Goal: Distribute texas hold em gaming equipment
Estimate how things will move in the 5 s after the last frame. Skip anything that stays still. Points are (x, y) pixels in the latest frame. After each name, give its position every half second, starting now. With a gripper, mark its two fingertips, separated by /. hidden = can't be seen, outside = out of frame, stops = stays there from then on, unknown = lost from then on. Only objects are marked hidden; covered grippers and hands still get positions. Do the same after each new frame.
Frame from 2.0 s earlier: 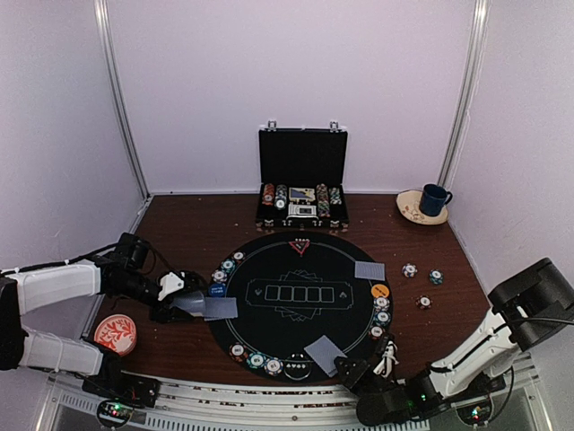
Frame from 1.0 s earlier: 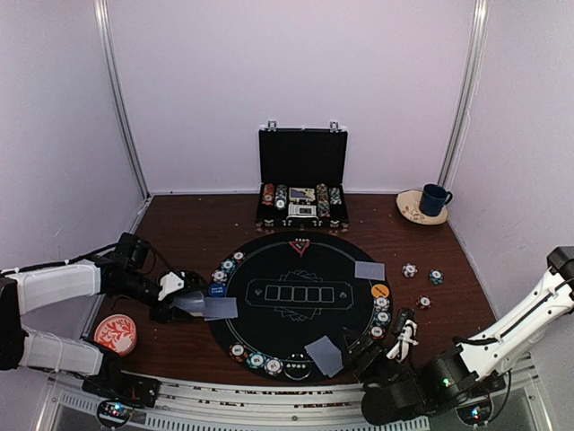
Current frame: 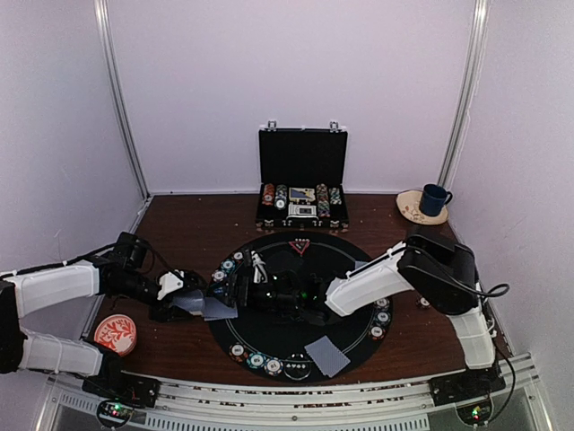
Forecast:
blue-backed playing card: (189, 301) (189, 301) (189, 301) (189, 301) (194, 300) (209, 296) (248, 278) (311, 262) (361, 256) (367, 265) (370, 268)
robot's right gripper: (210, 291)/(230, 297) (194, 297)/(211, 303) (191, 298)/(205, 301) (197, 297)/(204, 298) (204, 295)/(206, 295) (218, 291)/(218, 291) (250, 275)/(250, 275) (320, 245)/(320, 245) (375, 258)/(375, 258) (376, 269)/(376, 269) (376, 262)/(376, 262)

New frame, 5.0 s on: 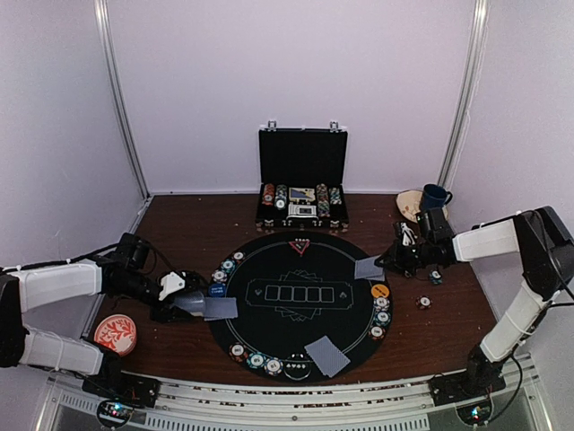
robot's right gripper: (376, 262)/(376, 262) (375, 263)/(379, 266) (377, 263)/(385, 267) (381, 241)/(397, 248) (291, 263)/(309, 265) (212, 284)/(231, 287) (195, 294)/(213, 298) (193, 300)/(208, 304) (195, 299)/(203, 301) (201, 298)/(205, 299) (206, 298)/(208, 298)

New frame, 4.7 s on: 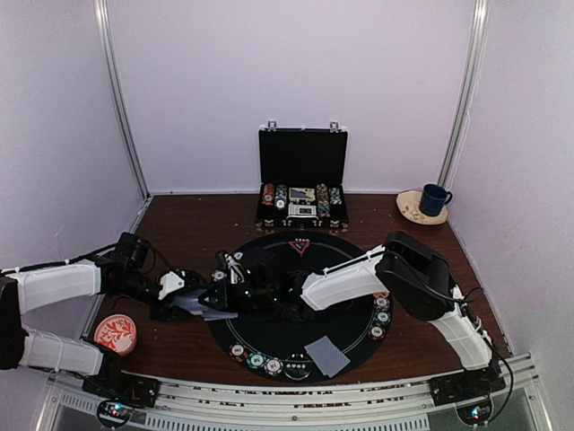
five of hearts card: (191, 300) (194, 299) (194, 299) (197, 300) (207, 301) (243, 272) hidden hidden hidden hidden hidden
robot's right gripper: (203, 298)/(205, 299) (207, 296)/(214, 297) (206, 293)/(213, 295) (204, 297)/(206, 298) (216, 298)/(216, 298) (251, 271)/(251, 271) (283, 242)/(283, 242) (282, 263)/(282, 263) (264, 272)/(264, 272) (251, 279)/(251, 279) (247, 288)/(247, 288)

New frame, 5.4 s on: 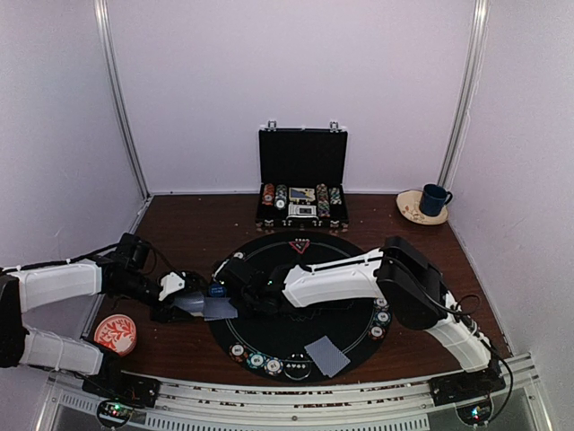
robot's right gripper: (244, 290)/(245, 289) (242, 294)/(246, 289) (243, 297)/(249, 288) (242, 299)/(249, 289) (239, 286)/(261, 265) (212, 284)/(238, 276) (192, 298)/(213, 296) (187, 297)/(208, 298) (193, 299)/(210, 299) (200, 298)/(210, 298) (206, 297)/(207, 297)

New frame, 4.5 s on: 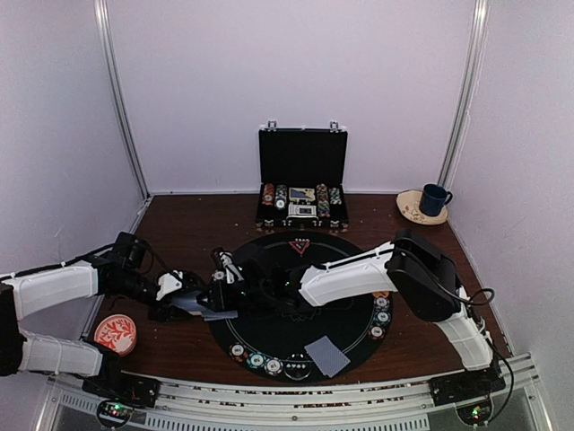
blue-backed playing card: (190, 301) (196, 300) (216, 290) (257, 268) hidden hidden hidden hidden hidden hidden hidden
robot's right gripper: (200, 298)/(210, 298) (206, 297)/(207, 297) (218, 294)/(218, 294) (265, 253)/(265, 253) (296, 252)/(296, 252) (291, 273)/(291, 273) (274, 285)/(274, 285) (273, 290)/(273, 290) stops

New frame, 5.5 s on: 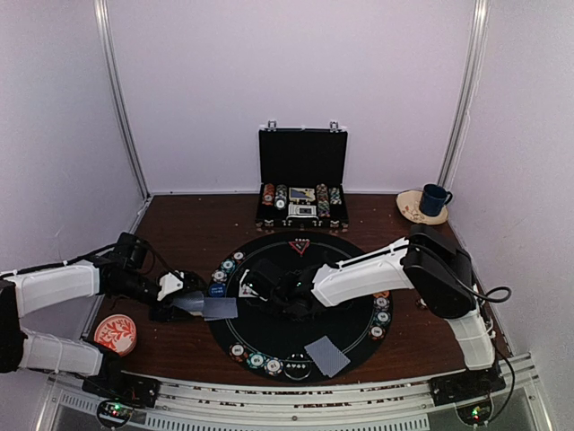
robot's right gripper: (272, 292)/(273, 290) (269, 296)/(272, 291) (267, 299)/(271, 292) (266, 301)/(272, 289) (265, 308)/(276, 285) (245, 280)/(277, 254) (219, 286)/(251, 276) (198, 298)/(227, 293) (190, 300)/(216, 297) (200, 298)/(217, 297) (203, 298)/(207, 298)

